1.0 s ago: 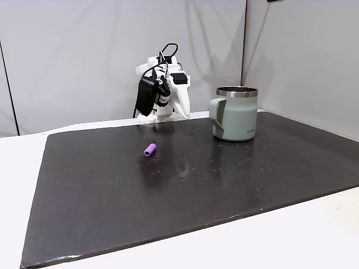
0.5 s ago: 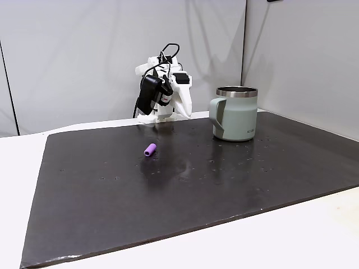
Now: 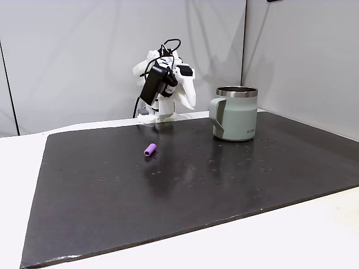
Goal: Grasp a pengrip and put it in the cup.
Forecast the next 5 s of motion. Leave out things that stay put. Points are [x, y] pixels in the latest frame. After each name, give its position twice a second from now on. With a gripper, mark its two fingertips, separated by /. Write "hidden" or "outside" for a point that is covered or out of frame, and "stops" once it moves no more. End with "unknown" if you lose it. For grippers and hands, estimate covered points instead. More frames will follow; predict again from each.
purple pen grip: [150, 150] [150, 150] [150, 150] [150, 150] [150, 150] [150, 150] [148, 149] [142, 149] [163, 121] [196, 81] [223, 76]
white robot gripper: [192, 110]/[194, 108] [177, 98]/[179, 96] [161, 116]/[165, 115] [153, 127]/[161, 127] [147, 135]/[161, 137] [142, 143]/[160, 145] [140, 148]/[157, 149] [137, 148]/[147, 149] [159, 121]/[166, 121] [193, 82]/[200, 81] [220, 78]/[227, 76]

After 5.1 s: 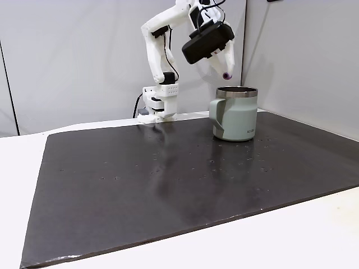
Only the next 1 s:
purple pen grip: [227, 76] [238, 80] hidden
white robot gripper: [223, 77]/[231, 76] [235, 81]/[242, 80] [237, 81]/[265, 71]

